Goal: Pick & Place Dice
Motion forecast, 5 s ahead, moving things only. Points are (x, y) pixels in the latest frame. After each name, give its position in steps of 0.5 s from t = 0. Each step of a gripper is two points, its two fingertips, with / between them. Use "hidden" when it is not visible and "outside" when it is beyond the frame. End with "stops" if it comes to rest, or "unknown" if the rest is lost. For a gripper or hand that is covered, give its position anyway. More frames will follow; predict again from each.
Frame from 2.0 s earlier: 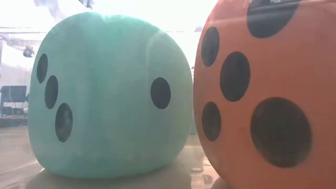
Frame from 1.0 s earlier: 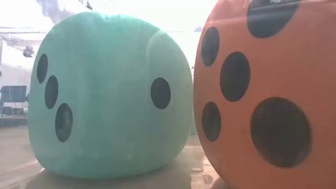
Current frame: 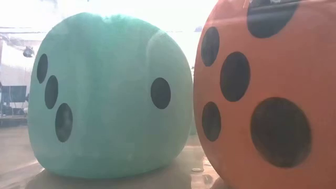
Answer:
orange foam die: (270, 93) (270, 93) (270, 93) (270, 93) (270, 93) (270, 93) (270, 93) (279, 92) (291, 90) stops
dark green foam die: hidden hidden hidden hidden (101, 4) (107, 4) (112, 4) (117, 5) hidden hidden hidden

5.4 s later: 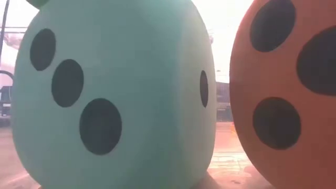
right gripper: outside outside outside outside outside outside (209, 32)/(221, 43) (207, 57)/(215, 67) (205, 66)/(214, 72) stops

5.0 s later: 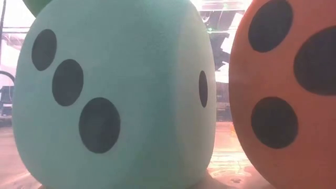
right gripper: (204, 68)/(213, 74) (204, 68)/(213, 74) (204, 68)/(213, 74) (204, 68)/(213, 74) (204, 68)/(213, 74) (204, 68)/(213, 74) (204, 70)/(214, 75) (204, 75)/(215, 79) (204, 79)/(218, 82) (204, 80)/(219, 84) (204, 81)/(219, 85)

